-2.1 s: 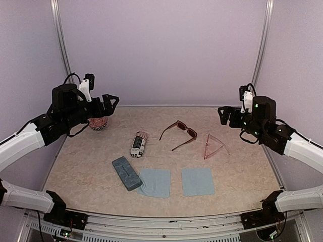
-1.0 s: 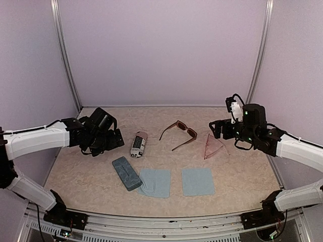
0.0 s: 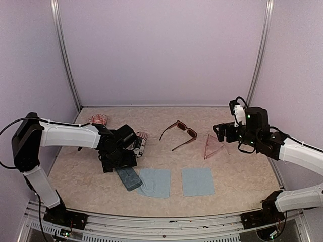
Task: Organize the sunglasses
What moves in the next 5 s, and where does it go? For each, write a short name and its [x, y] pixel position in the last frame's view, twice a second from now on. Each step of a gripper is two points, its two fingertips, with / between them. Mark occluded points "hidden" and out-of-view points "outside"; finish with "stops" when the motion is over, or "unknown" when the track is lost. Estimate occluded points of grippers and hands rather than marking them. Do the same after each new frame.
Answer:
grey-blue glasses case with green lining: [127, 173] [126, 174] [125, 172] [129, 161] [147, 142] [160, 136] [168, 134] [172, 136] [171, 134] [172, 136] [175, 138]
robot's left gripper: [113, 170]/[133, 166] [114, 171]/[134, 167] [115, 169]/[131, 167] [119, 154]/[134, 150] [141, 137]/[153, 133] [153, 129]/[162, 127] [164, 126]/[170, 125] [167, 129]/[174, 127] [165, 128]/[172, 127] [163, 129]/[170, 127] [167, 131]/[173, 130]
robot's right gripper: [214, 127]/[233, 124] [215, 130]/[234, 127] [215, 131]/[233, 127] [206, 133]/[223, 129] [202, 131]/[213, 127] [193, 137]/[200, 134] [178, 133]/[180, 131] [173, 132]/[175, 129] [173, 131]/[180, 129] [178, 130]/[188, 129] [182, 133]/[194, 132]

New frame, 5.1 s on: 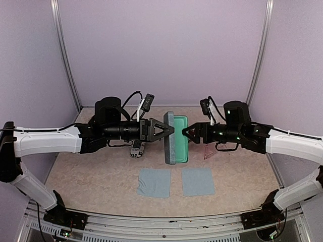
grey-blue glasses case with green lining: [175, 138] [174, 140] [172, 151] [170, 166] [169, 173] [169, 176] [168, 176] [166, 170] [162, 148] [161, 139] [163, 147]
robot's left gripper: [168, 131]/[173, 130] [167, 132]/[172, 131] [168, 141]/[174, 140] [168, 157]/[174, 157] [168, 164]/[175, 164] [168, 167]/[175, 168] [167, 167]/[174, 168] [162, 156]/[170, 156] [135, 124]/[146, 119] [99, 107]/[113, 100] [89, 112]/[104, 105]
robot's right gripper: [184, 130]/[195, 129] [189, 124]/[200, 117] [194, 148]/[198, 124] [188, 157]/[185, 133] [181, 161]/[174, 145] [178, 157]/[174, 149] [177, 155]/[175, 152] [176, 147]/[175, 144] [181, 137]/[181, 133] [179, 119]/[181, 116] [180, 143]/[182, 141]

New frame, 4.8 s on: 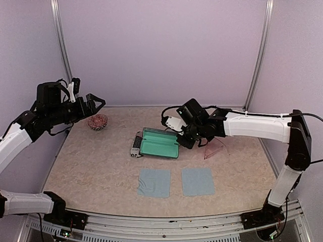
grey-blue glasses case with green lining: [160, 143] [165, 152] [169, 151] stops
robot's left gripper: [90, 109]/[104, 102] [89, 112]/[104, 106] [89, 112]/[103, 106] [89, 114]/[104, 107] [89, 114]/[104, 108] [89, 116]/[104, 109] [94, 125]/[109, 119] [95, 127]/[111, 121] [91, 125]/[107, 119] stops
robot's right gripper: [179, 137]/[181, 135] [183, 145]/[184, 142] [186, 143]/[187, 141] [186, 143]/[187, 139] [184, 143]/[187, 137] [183, 140]/[188, 131] [181, 143]/[186, 137] [166, 170]/[170, 164] [156, 169]/[158, 163] [155, 172]/[157, 166] [154, 172]/[155, 169]

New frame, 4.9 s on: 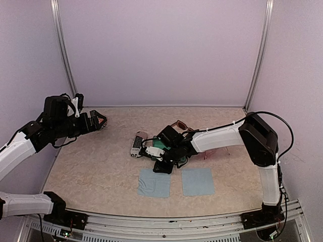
robot's left gripper: [90, 125]/[106, 119] [90, 125]/[106, 120] [90, 125]/[106, 120] [90, 126]/[107, 121] [91, 128]/[107, 122] [91, 130]/[107, 125] [91, 130]/[107, 124] [92, 130]/[107, 125] [92, 130]/[108, 125] [94, 131]/[110, 126] [103, 137]/[119, 133]
robot's right gripper: [154, 172]/[156, 168] [155, 170]/[155, 170] [154, 169]/[154, 168] [154, 170]/[155, 170] [154, 177]/[154, 177] [152, 185]/[152, 185] [152, 187]/[153, 187] [153, 188]/[153, 188] [151, 193]/[152, 188] [159, 182]/[161, 177] [166, 185]/[169, 181]

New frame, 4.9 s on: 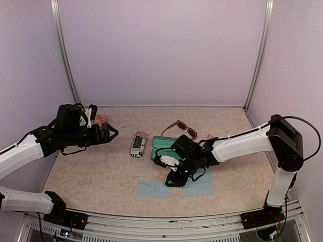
light blue cleaning cloth: [153, 189] [153, 189] [153, 189] [157, 188] [160, 186] [163, 185] [163, 185] [163, 184] [163, 183] [164, 177] [165, 162]
robot's left gripper: [102, 137]/[117, 133] [107, 139]/[123, 136] [115, 148]/[131, 145] [130, 165]/[145, 166] [144, 174]/[156, 177] [144, 178]/[153, 181] [148, 179]/[153, 181] [152, 182]/[152, 182] [152, 182]/[152, 182] [156, 172]/[156, 172] [155, 157]/[155, 157]
robot's right gripper: [166, 185]/[169, 180] [167, 187]/[169, 183] [167, 185]/[167, 185] [169, 183]/[169, 183] [176, 180]/[176, 180] [177, 180]/[177, 180] [177, 180]/[177, 180] [176, 180]/[177, 180] [176, 181]/[176, 180] [175, 175]/[175, 174] [177, 157]/[177, 157]

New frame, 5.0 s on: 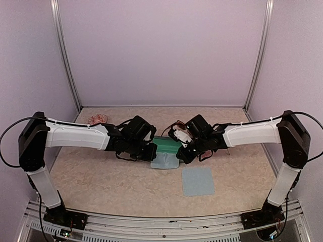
light blue cleaning cloth: [165, 161] [167, 156] [169, 153] stops
robot's left gripper: [155, 157]/[155, 157] [157, 150]/[157, 150] [158, 150]/[158, 150] [158, 149]/[158, 149] [159, 149]/[159, 149] [155, 147]/[162, 148] [155, 143]/[166, 145] [145, 130]/[164, 131] [114, 117]/[135, 115] [109, 118]/[128, 114] [108, 123]/[128, 120]
robot's right gripper: [177, 156]/[178, 156] [180, 149]/[180, 149] [182, 145]/[182, 145] [182, 147]/[182, 147] [182, 147]/[182, 147] [180, 149]/[185, 146] [183, 141]/[191, 137] [201, 131]/[210, 129] [208, 138]/[220, 137] [205, 145]/[216, 146] [201, 146]/[209, 147]

